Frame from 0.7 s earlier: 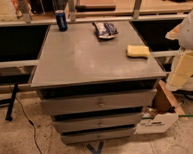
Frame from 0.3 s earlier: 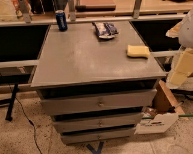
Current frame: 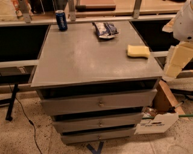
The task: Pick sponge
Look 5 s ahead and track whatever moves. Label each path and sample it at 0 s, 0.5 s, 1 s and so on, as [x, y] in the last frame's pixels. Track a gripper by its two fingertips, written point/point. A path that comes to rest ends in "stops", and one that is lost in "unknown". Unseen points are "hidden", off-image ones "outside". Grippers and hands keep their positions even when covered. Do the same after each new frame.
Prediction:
robot gripper: [166, 79]/[163, 29] [161, 66]/[160, 21] [159, 60]/[161, 18] [158, 57]/[163, 17] [159, 56]/[164, 16] [158, 57]/[161, 20] [156, 57]/[157, 23] [154, 58]/[153, 27] [151, 59]/[150, 29] [148, 60]/[147, 32] [145, 60]/[145, 38]

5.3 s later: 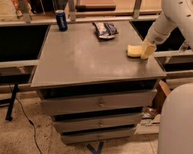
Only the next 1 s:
robot gripper: [144, 58]/[143, 44] [144, 58]/[143, 46] [144, 54]/[143, 43]

